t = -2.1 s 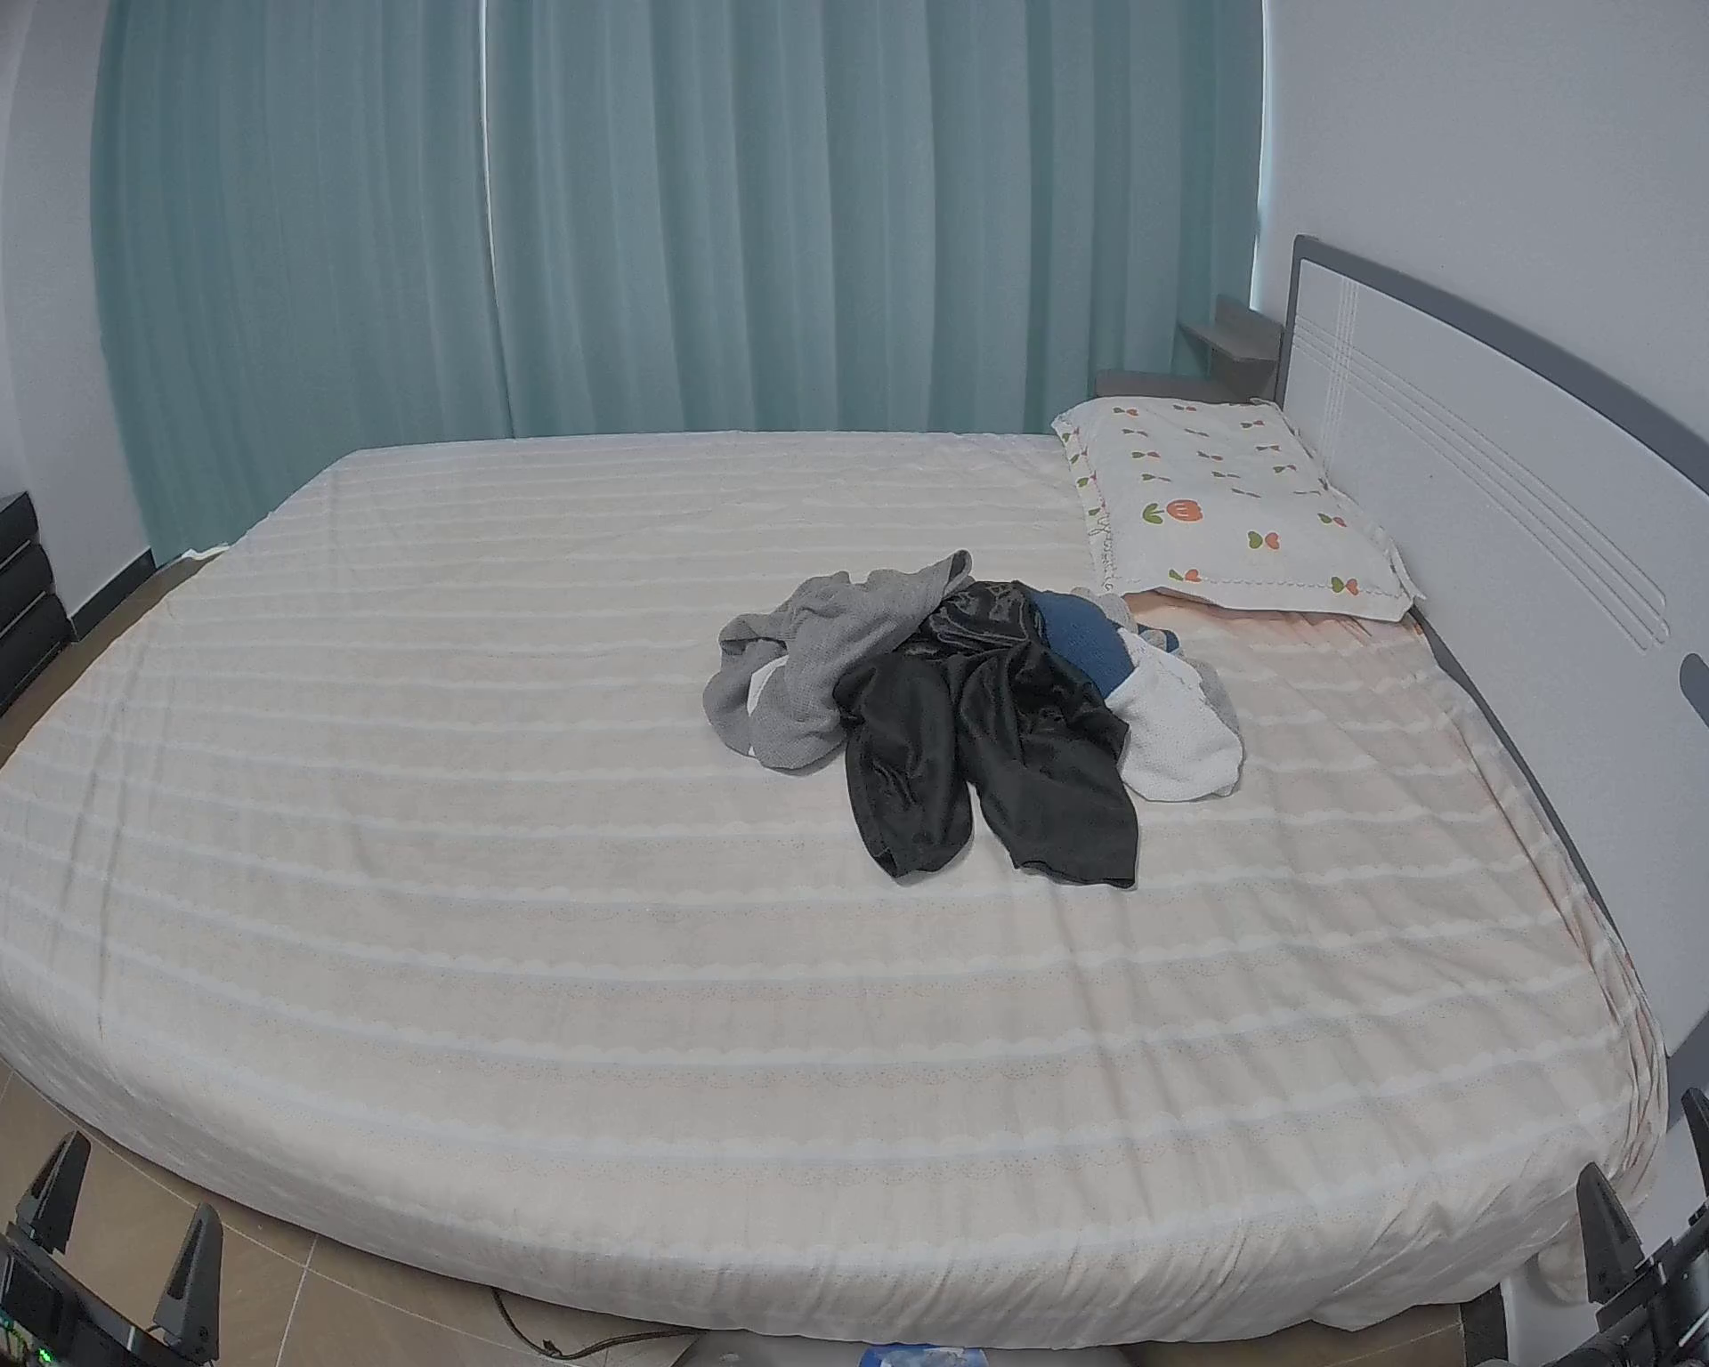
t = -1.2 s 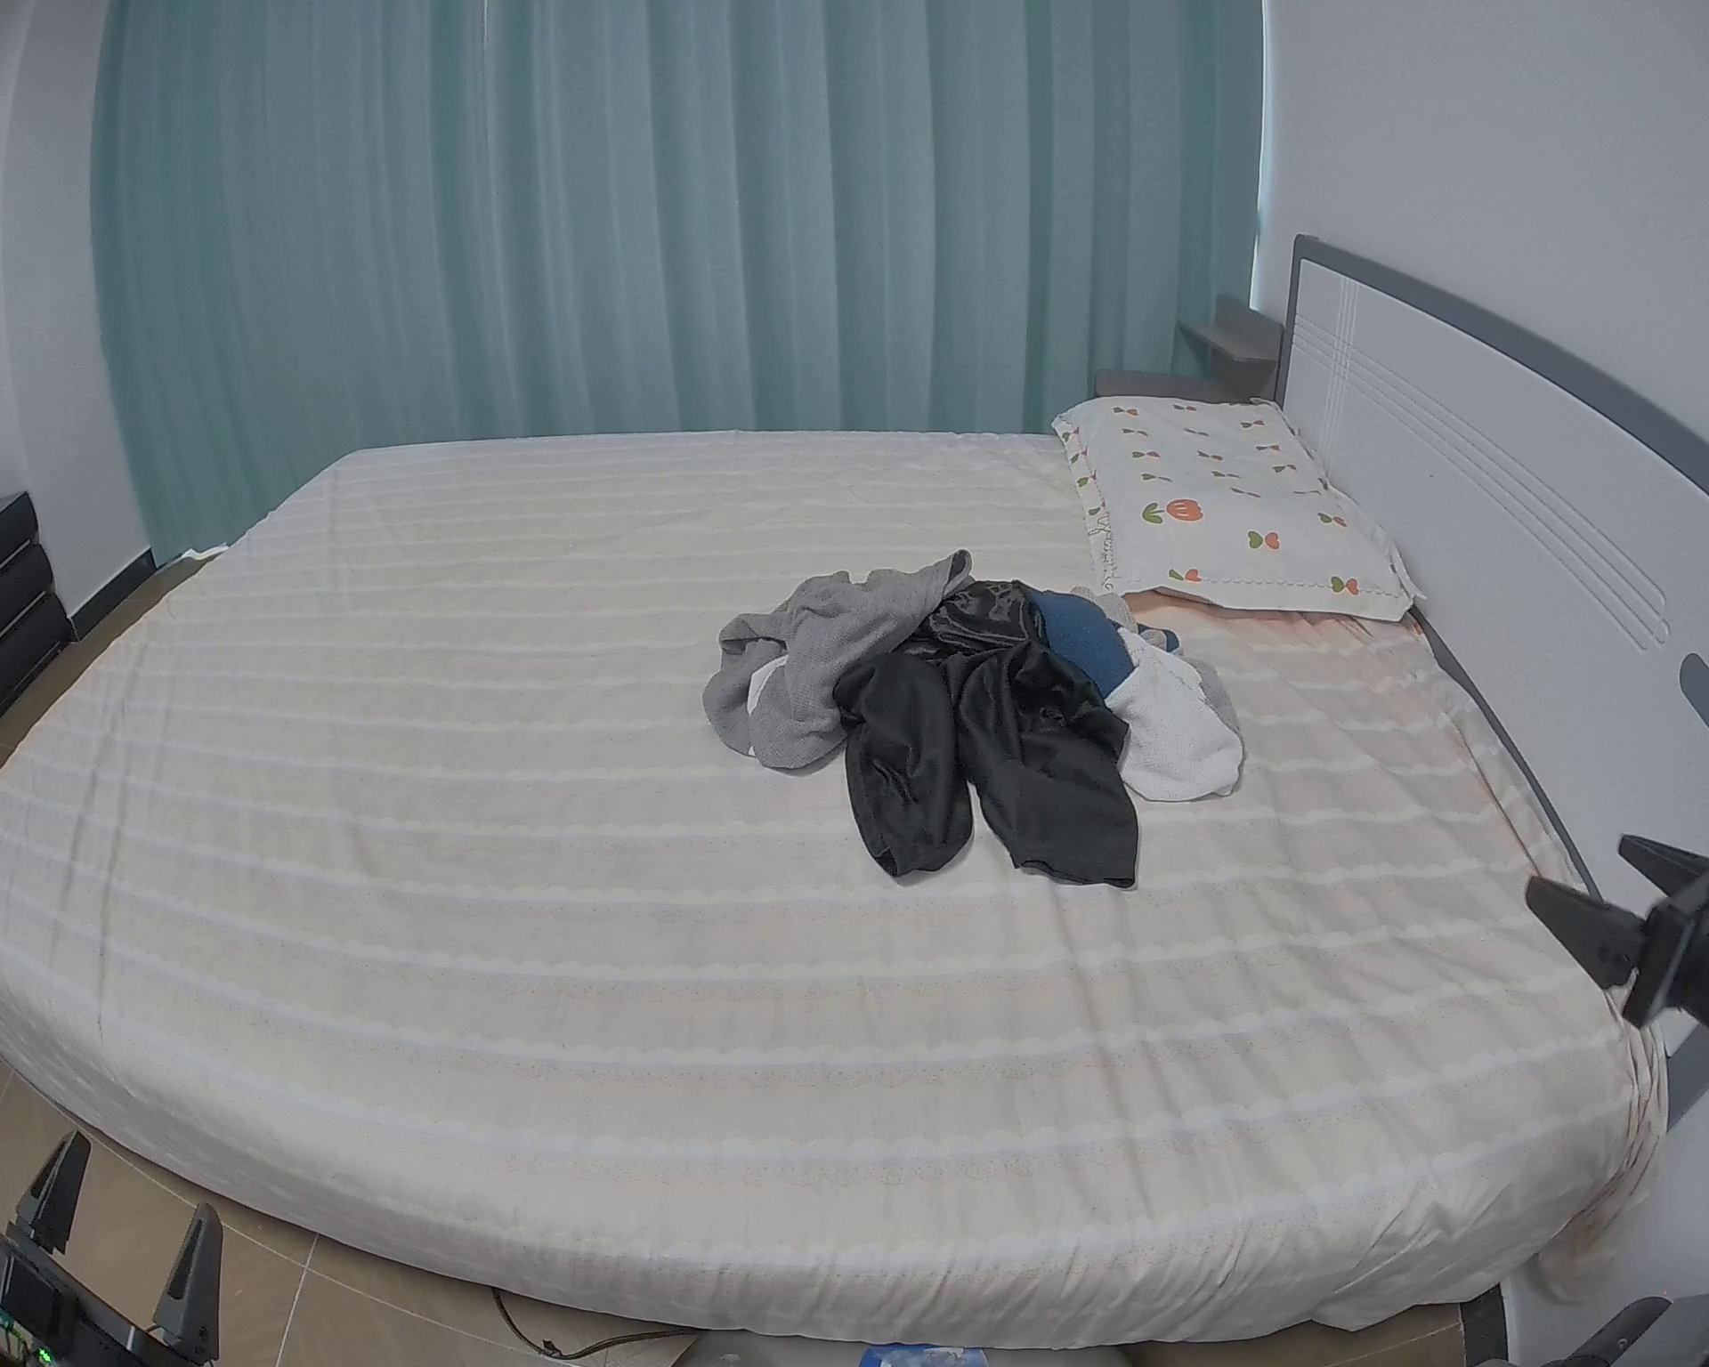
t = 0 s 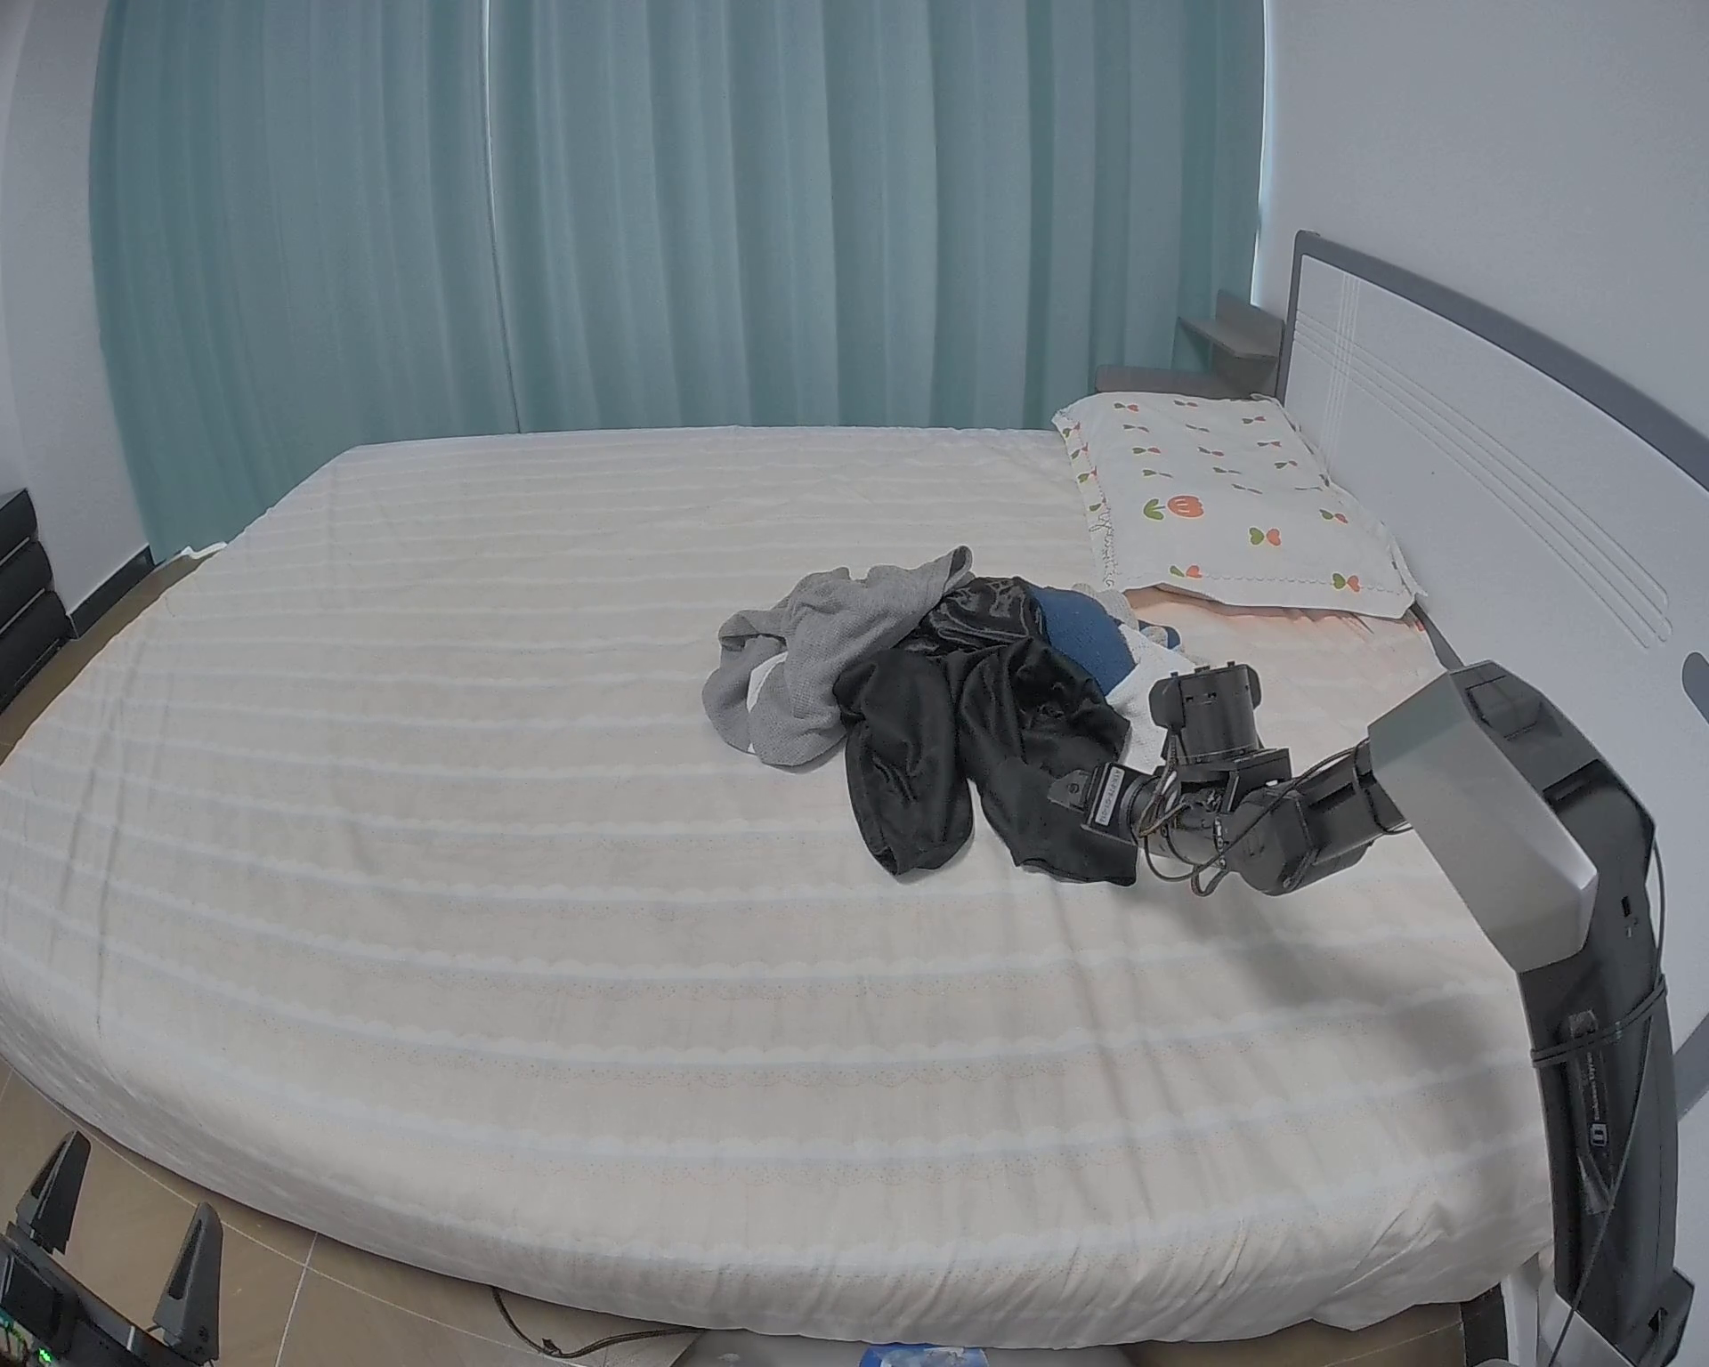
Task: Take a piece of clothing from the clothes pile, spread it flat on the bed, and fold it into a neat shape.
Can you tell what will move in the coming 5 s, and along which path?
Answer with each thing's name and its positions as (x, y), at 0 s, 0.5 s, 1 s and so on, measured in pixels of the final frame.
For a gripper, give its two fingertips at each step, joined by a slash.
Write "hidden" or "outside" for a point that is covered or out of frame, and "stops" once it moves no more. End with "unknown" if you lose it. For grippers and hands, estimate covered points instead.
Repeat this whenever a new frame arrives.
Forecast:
black T-shirt: (988, 748) (987, 748) (985, 747) (986, 746) (1012, 748) (1119, 734) (1145, 721) (1151, 708) (1154, 694) (1156, 681) (1156, 678)
robot's left gripper: (86, 1139)/(209, 1209) (86, 1139)/(209, 1209) (87, 1139)/(209, 1209) (87, 1139)/(209, 1209) (86, 1137)/(210, 1210) outside/(86, 1092) (206, 927)/(322, 1003) (537, 962)/(676, 1013) (768, 954)/(907, 981) (860, 941)/(990, 957) (906, 912)/(953, 912)
robot's right gripper: (1063, 783)/(1156, 818) (1064, 812)/(1154, 849) (1085, 813)/(1089, 816) (1095, 815)/(1099, 819) (1182, 647)/(1186, 652) (1300, 385)/(1304, 393) (1300, 284)/(1303, 293) (1289, 269)/(1292, 279) (1281, 265)/(1284, 274) (1278, 238)/(1282, 247) (1278, 229)/(1281, 238)

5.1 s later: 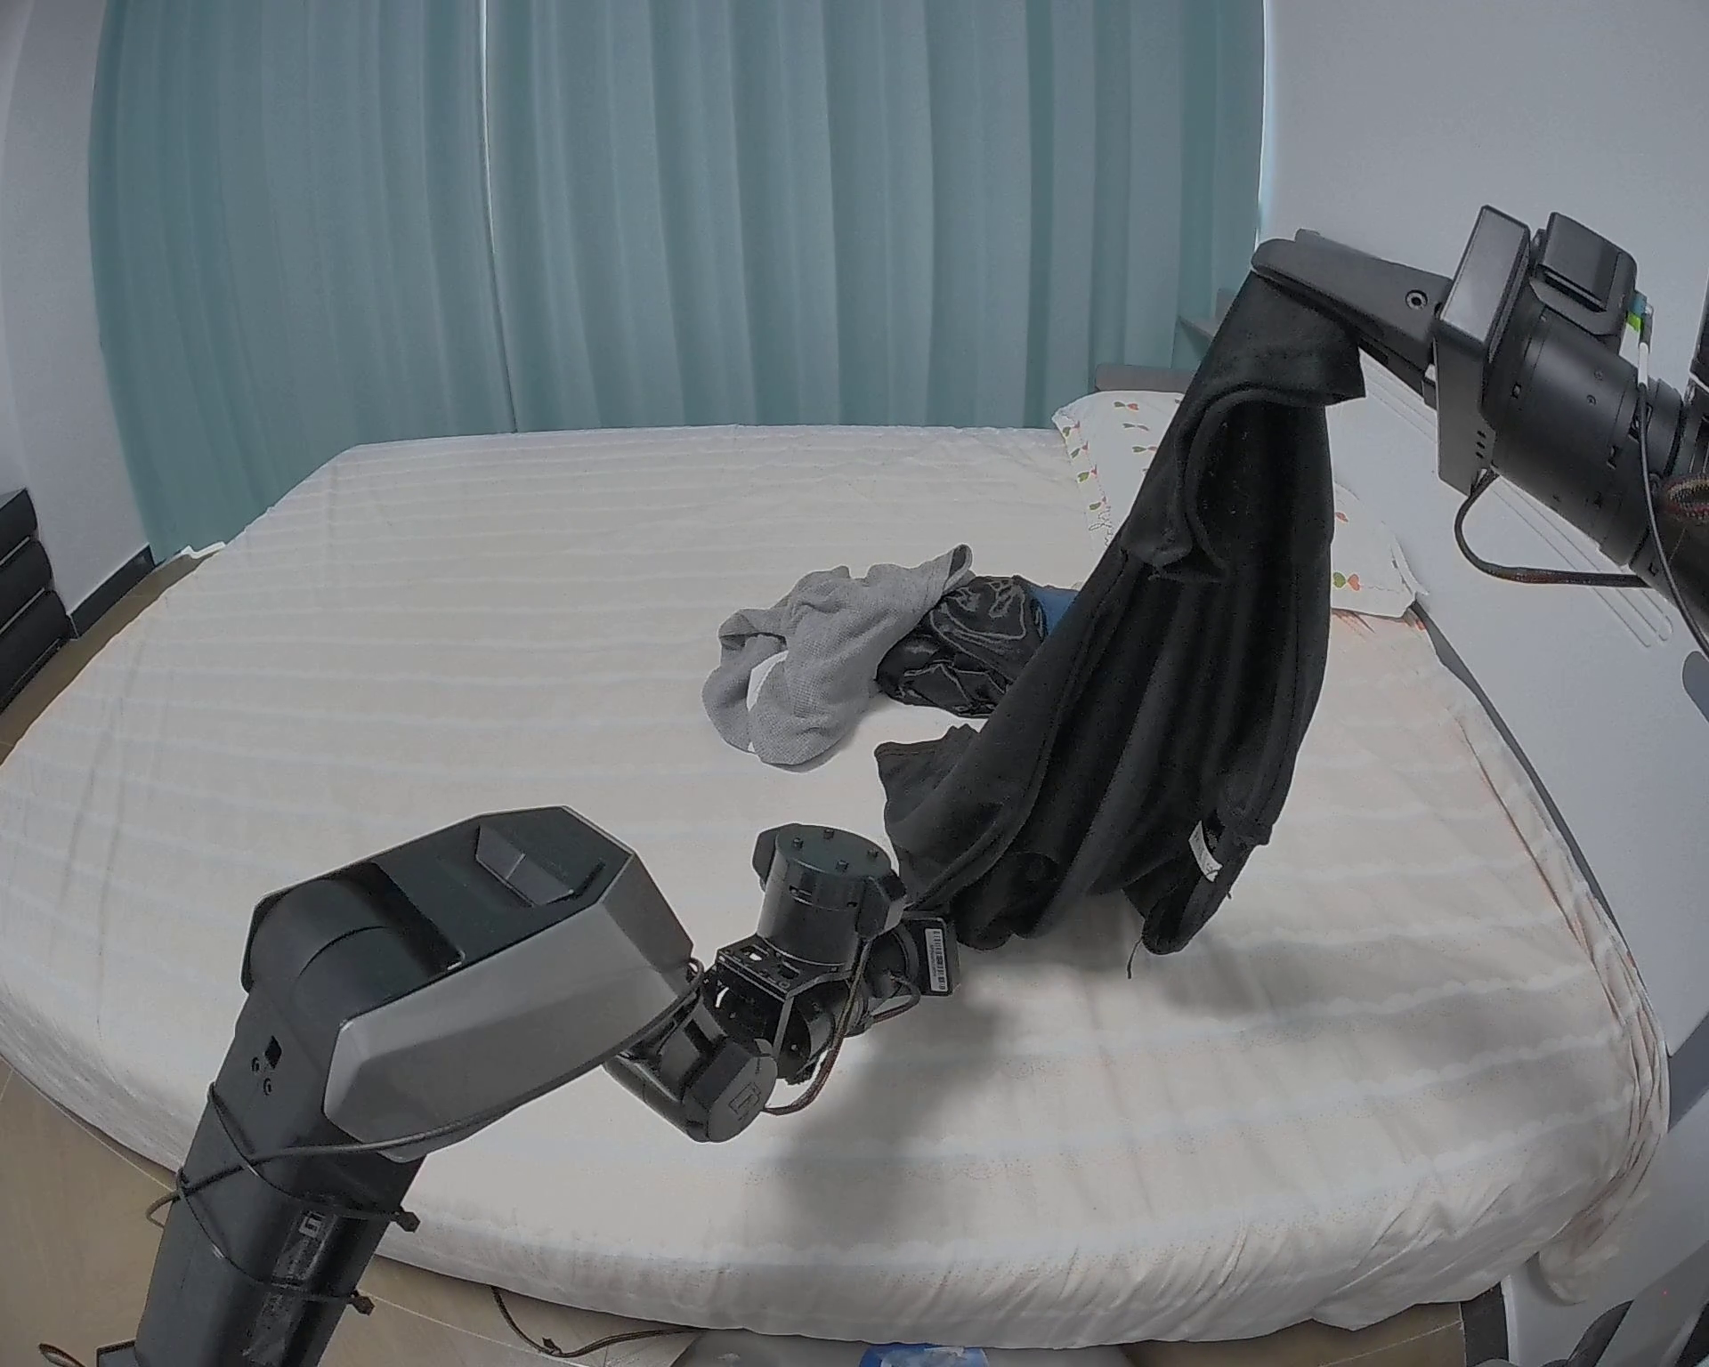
black T-shirt: (1156, 678) (1143, 764) (1049, 678) (959, 822) (943, 945) (943, 938) (932, 913) (952, 906) (969, 908) (986, 912) (1002, 920)
robot's left gripper: (904, 909)/(919, 909) (816, 823)/(824, 821) (648, 521)/(656, 515) (651, 671)/(658, 664) (724, 877)/(732, 871) (713, 910)/(720, 905) (709, 901)/(715, 895) (703, 891)/(710, 886) (695, 888)/(701, 881) stops
robot's right gripper: (1275, 238)/(1279, 246) (1248, 361)/(1252, 368) (1263, 194)/(1267, 201) (1189, 564)/(1193, 570) (1136, 745)/(1140, 749) (1142, 765)/(1146, 769) (1143, 771)/(1147, 775) (1146, 766)/(1151, 771) (1148, 756)/(1152, 760) stops

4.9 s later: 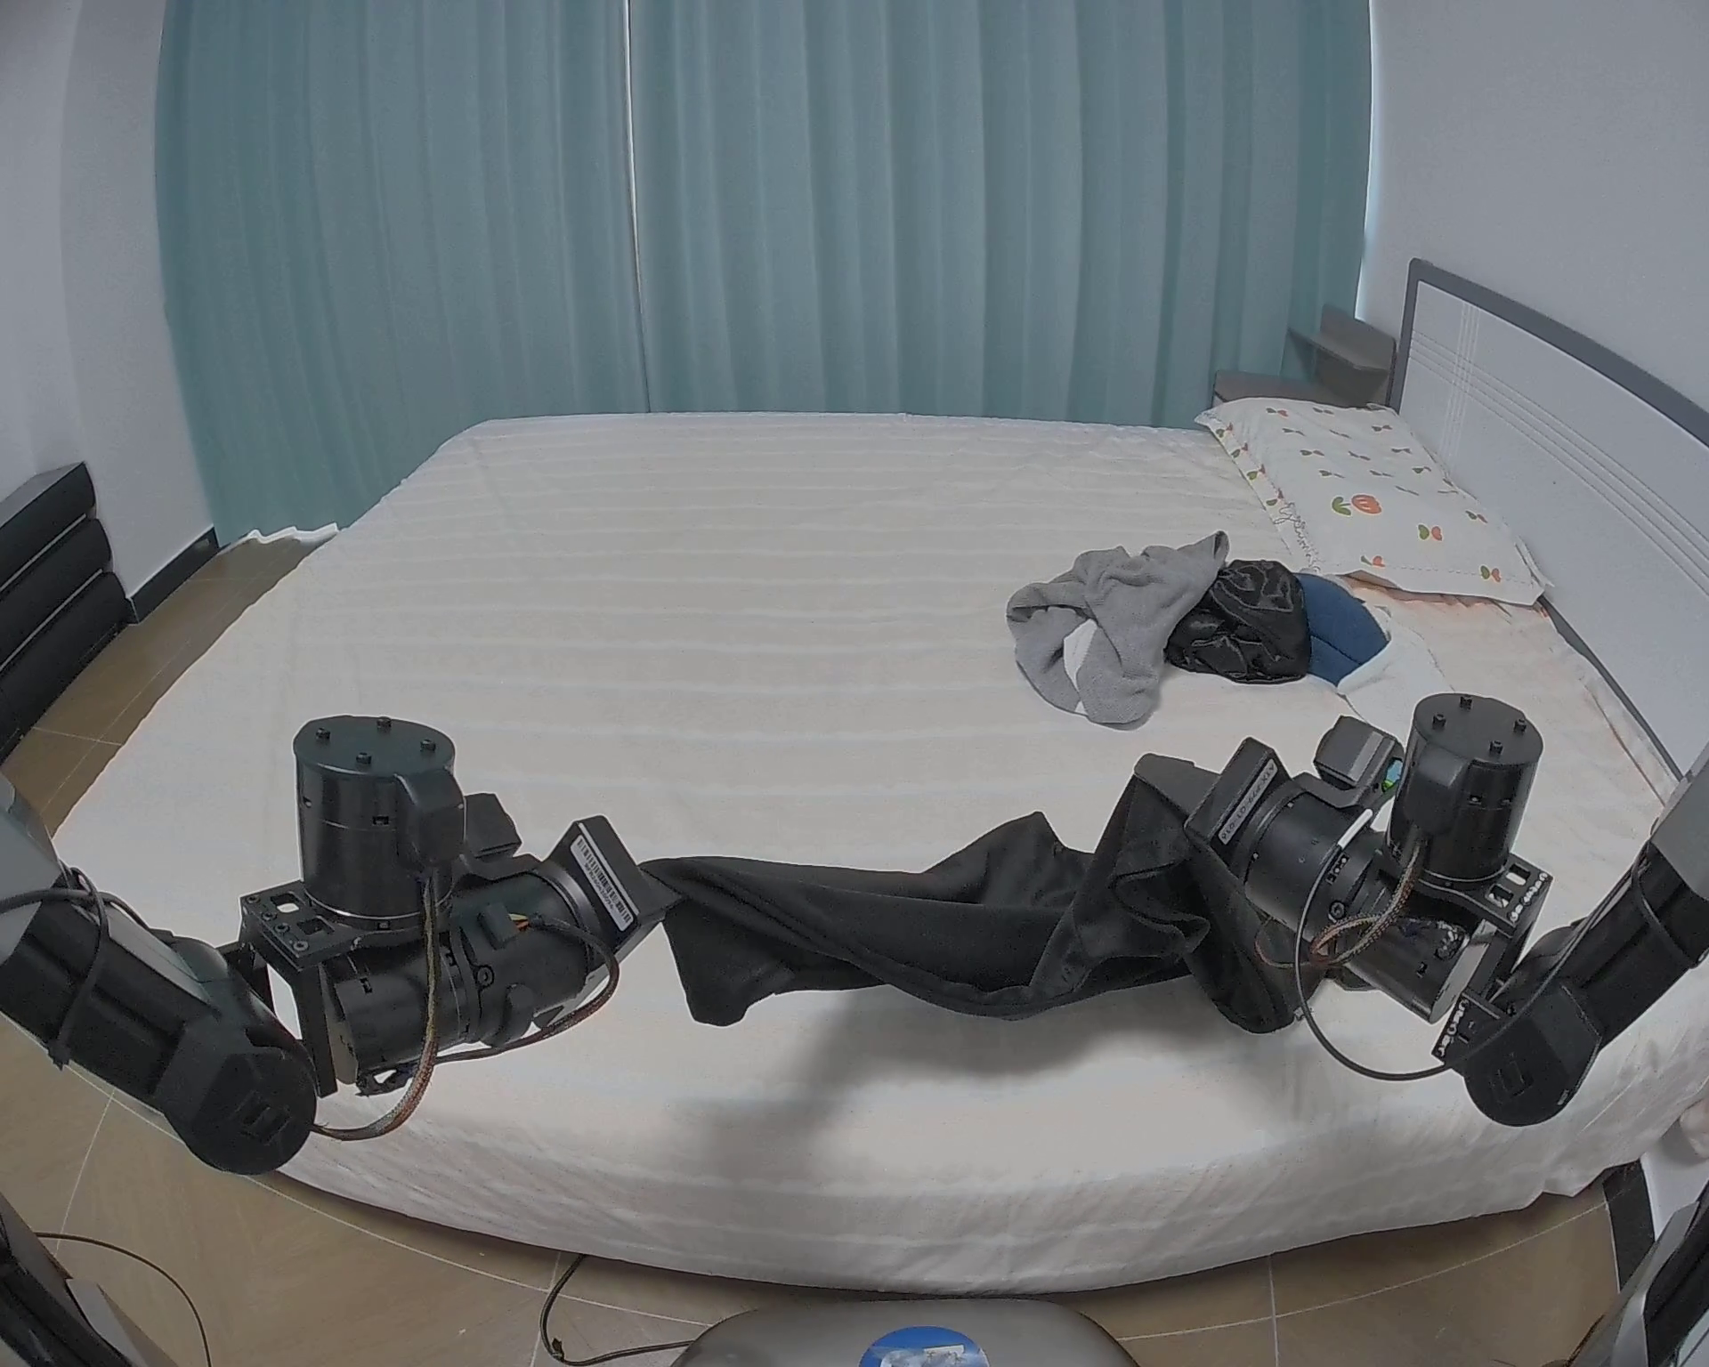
black T-shirt: (1001, 918) (1007, 924) (1011, 934) (1015, 945) (1055, 901) (1016, 738) (990, 778) (973, 875) (957, 964) (946, 1015) (937, 1055)
robot's left gripper: (688, 888)/(694, 882) (690, 892)/(697, 886) (682, 899)/(688, 893) (679, 922)/(685, 916) (614, 892)/(621, 887) (487, 546)/(494, 535) (593, 505)/(601, 497) (636, 593)/(643, 587) (668, 676)/(674, 670) (680, 722)/(686, 717) (677, 766)/(703, 745)
robot's right gripper: (1150, 751)/(1154, 755) (1153, 748)/(1157, 753) (1156, 743)/(1160, 748) (1182, 754)/(1186, 759) (1353, 615)/(1356, 621) (1583, 151)/(1585, 161) (1387, 177)/(1390, 185) (1255, 331)/(1259, 337) (1192, 473)/(1196, 478) (1168, 562)/(1172, 566) (1121, 626)/(1174, 670)

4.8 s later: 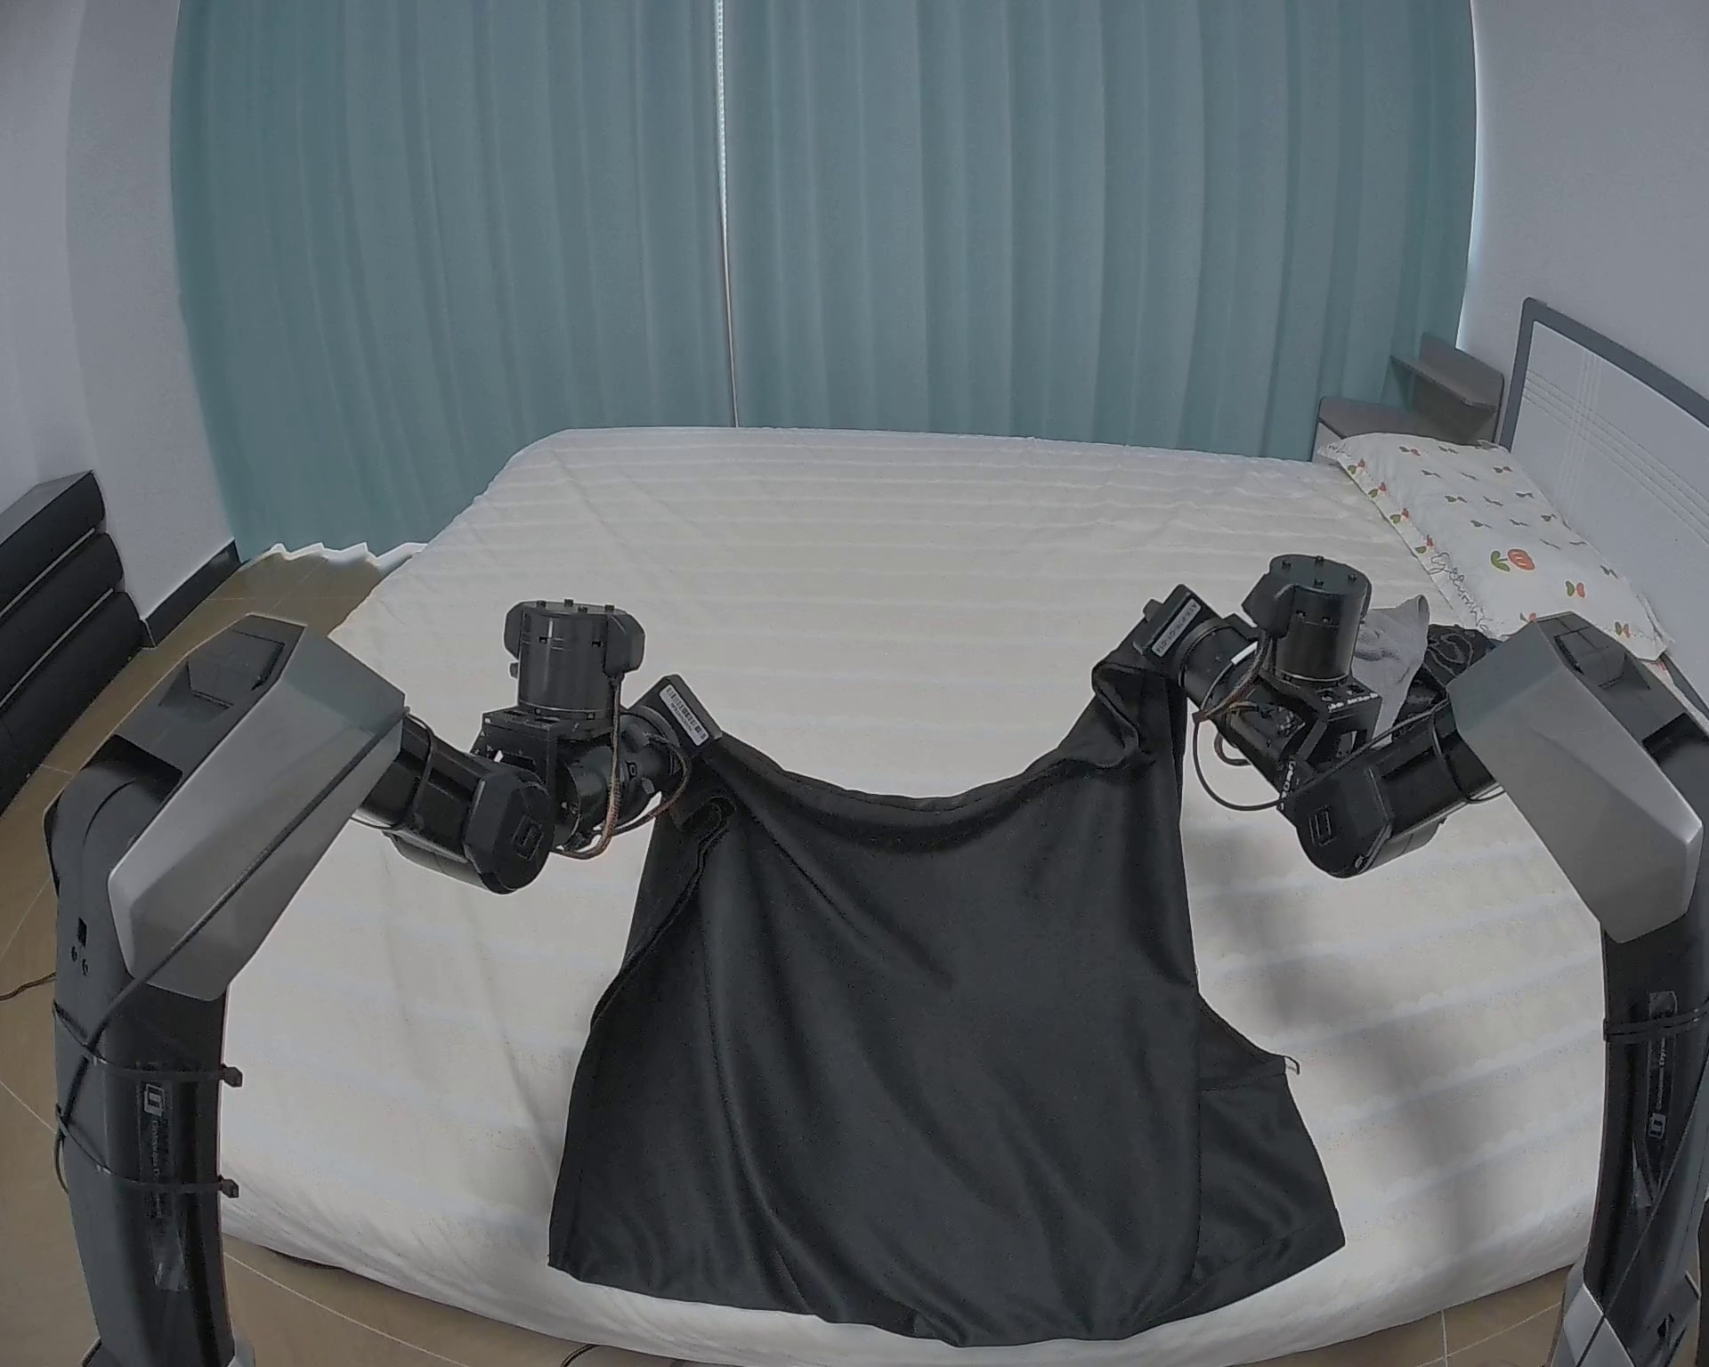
black T-shirt: (940, 1047) (934, 1063) (930, 1065) (929, 1065) (929, 1065) (912, 1057) (893, 1027) (874, 1007) (876, 997) (901, 973) (904, 980)
robot's left gripper: (686, 743)/(691, 738) (603, 810)/(684, 738) (567, 863)/(644, 794) (575, 867)/(653, 796) (576, 866)/(650, 800) (586, 784)/(590, 779) (568, 699)/(573, 695) (542, 680)/(547, 676) (547, 692)/(552, 688) (550, 707)/(555, 703) (527, 758)/(600, 704)
robot's right gripper: (1156, 607)/(1163, 613) (1140, 689)/(1217, 745) (1202, 717)/(1265, 784) (1202, 753)/(1251, 831) (1191, 766)/(1236, 848) (1190, 765)/(1235, 847) (1160, 762)/(1217, 832) (1102, 795)/(1169, 851) (1140, 801)/(1144, 805) (1207, 699)/(1210, 703) (1168, 719)/(1219, 766)

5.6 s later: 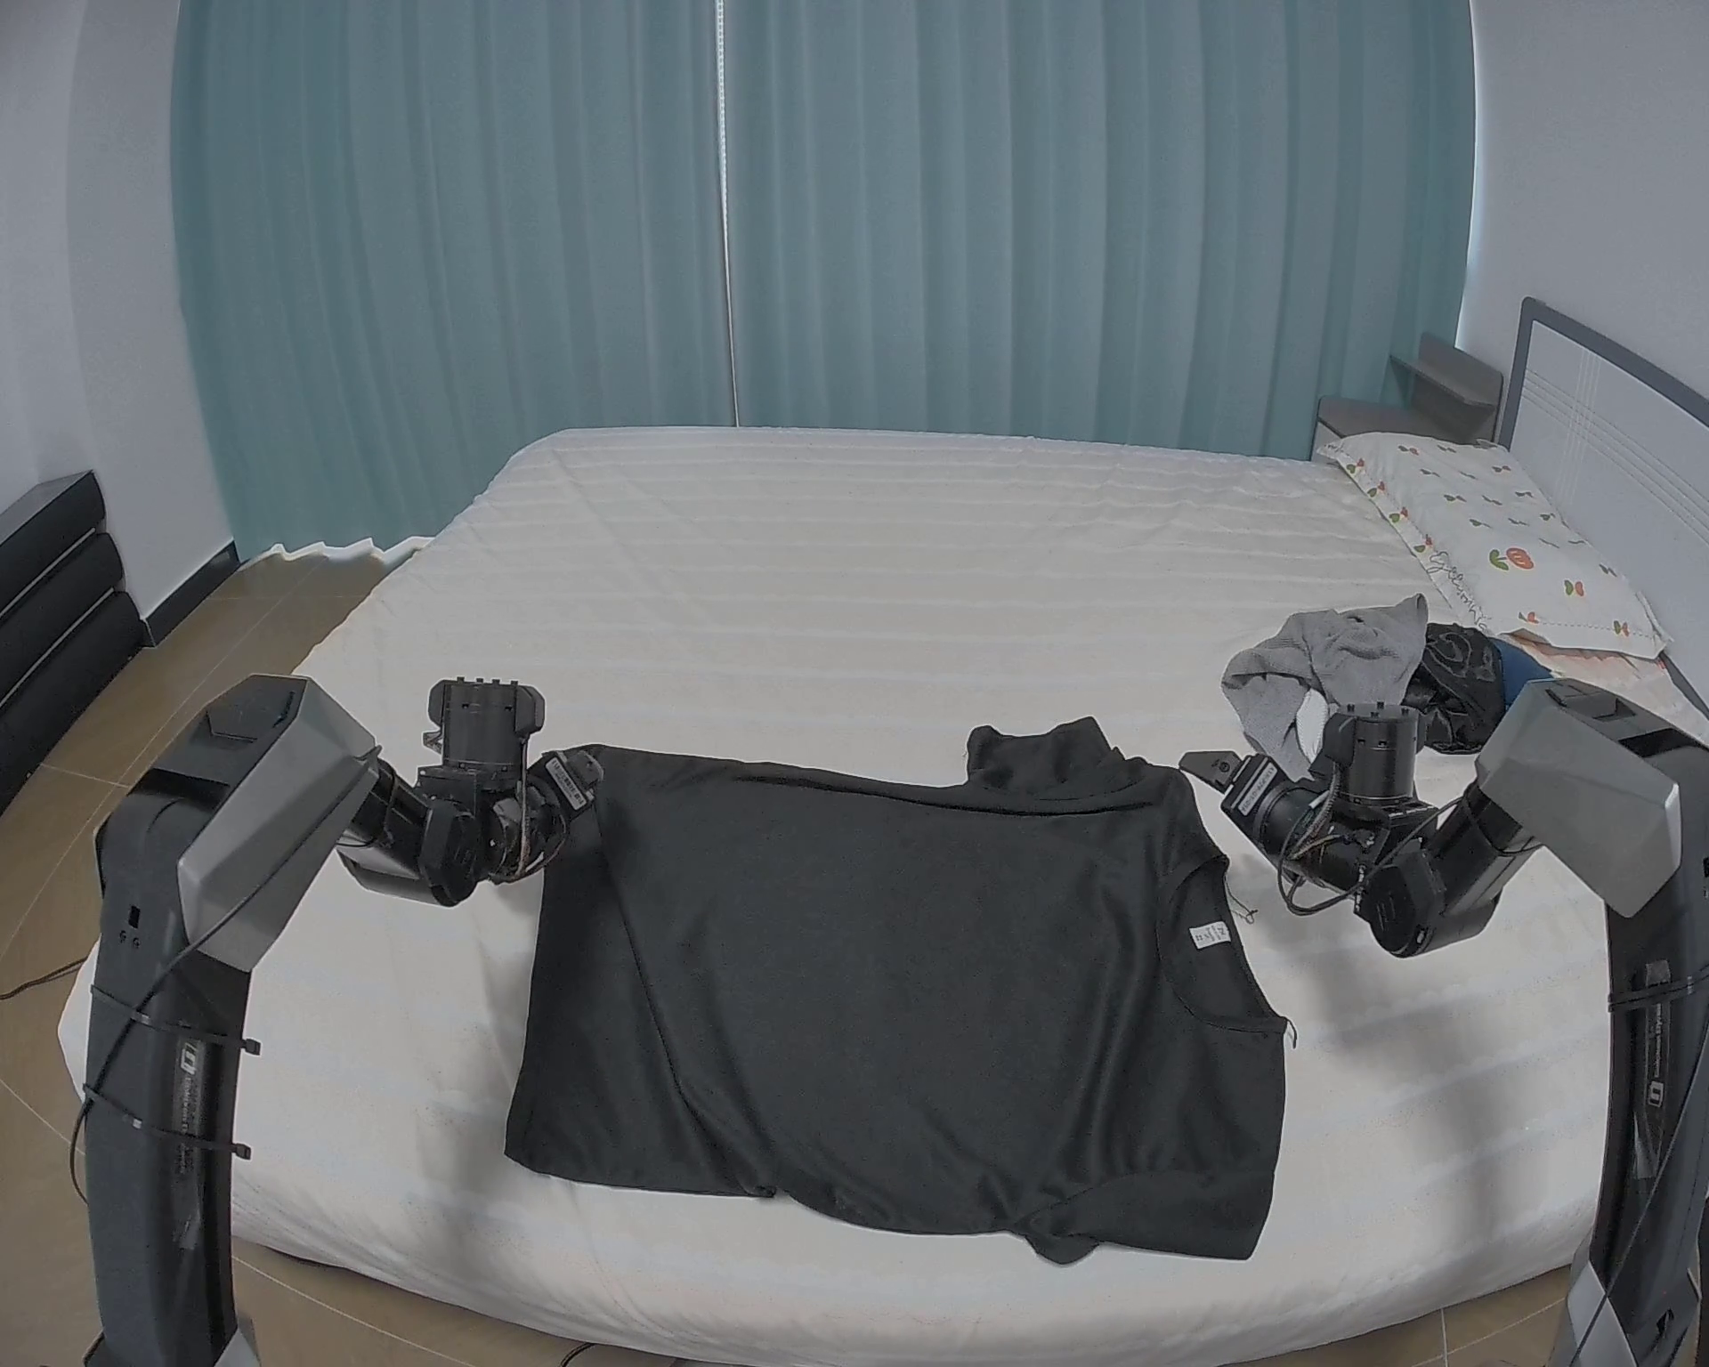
black T-shirt: (908, 988) (908, 988) (913, 943) (908, 918) (908, 918) (905, 918) (897, 916) (887, 908) (879, 873) stops
robot's left gripper: (511, 846)/(594, 783) (500, 968)/(595, 900) (514, 1083)/(605, 1002) (527, 1089)/(615, 1013) (534, 1060)/(604, 1006) (526, 1010)/(532, 1005) (497, 987)/(503, 982) (481, 964)/(487, 959) (478, 953)/(483, 948) (483, 964)/(488, 959) (483, 967)/(489, 963)
robot's right gripper: (1195, 756)/(1256, 824) (1216, 856)/(1278, 927) (1237, 952)/(1299, 1018) (1225, 968)/(1289, 1031) (1220, 975)/(1286, 1036) (1209, 1015)/(1280, 1070) (1220, 1045)/(1237, 1058) (1225, 931)/(1229, 935) (1207, 796)/(1211, 800) (1160, 785)/(1224, 842) (1174, 893)/(1242, 952)

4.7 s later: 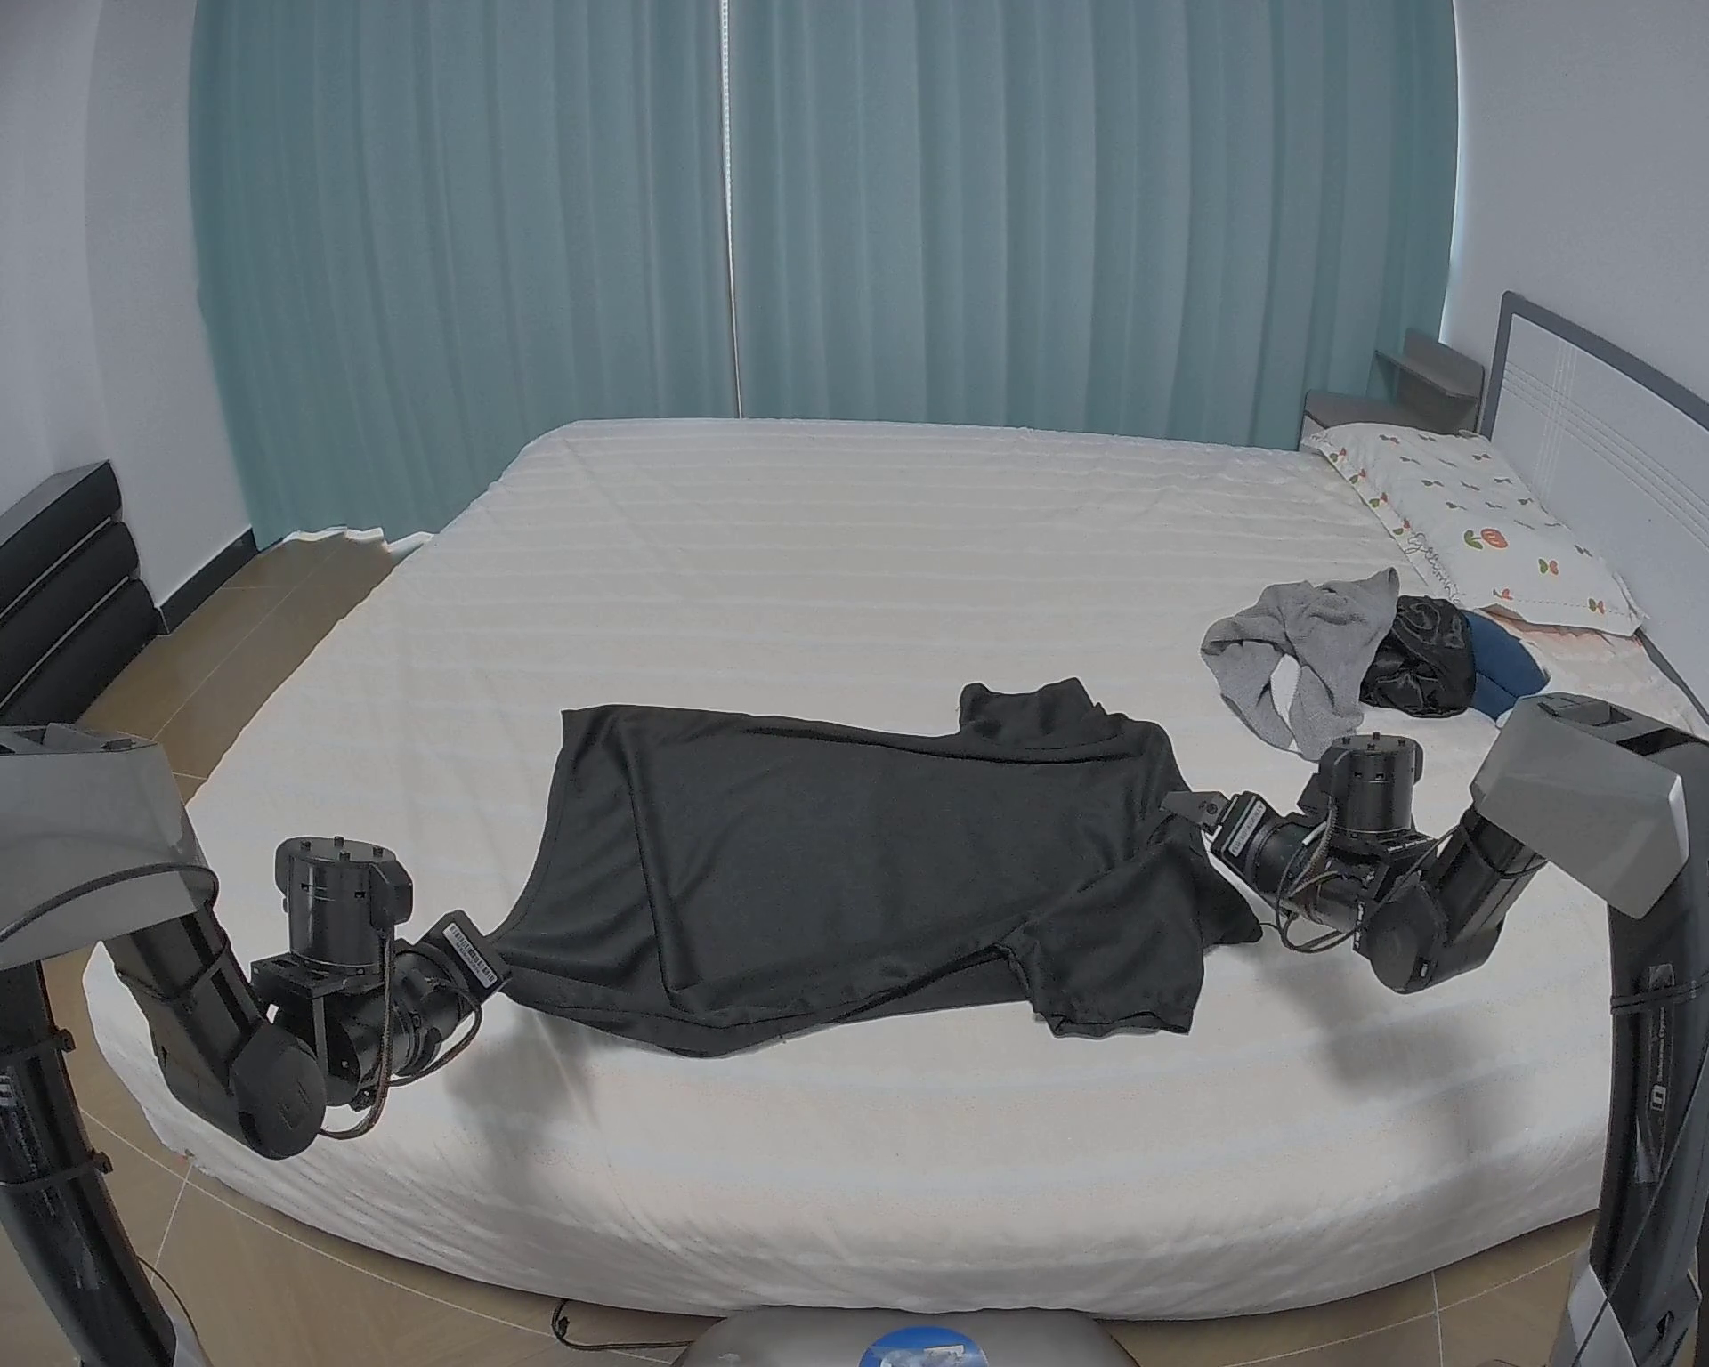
black T-shirt: (879, 873) (879, 874) (879, 875) (883, 902) (888, 932) (890, 958) (892, 985) (892, 985) (913, 990) (930, 1003) (932, 1041)
robot's left gripper: (483, 966)/(488, 961) (484, 968)/(489, 963) (484, 970)/(489, 966) (464, 994)/(470, 991) (418, 1076)/(425, 1074) (417, 1110)/(425, 1109) (378, 1123)/(495, 1108) (384, 1065)/(495, 1027) (389, 1052)/(498, 1008) (394, 1045)/(502, 998) (427, 1041)/(527, 978)
robot's right gripper: (1175, 800)/(1241, 860) (1161, 928)/(1231, 985) (1174, 969)/(1179, 973) (1245, 1020)/(1249, 1023) (1316, 1150)/(1320, 1151) (1308, 1244)/(1313, 1245) (1258, 1179)/(1346, 1194) (1215, 1024)/(1296, 1069) (1199, 1038)/(1277, 1095) stops

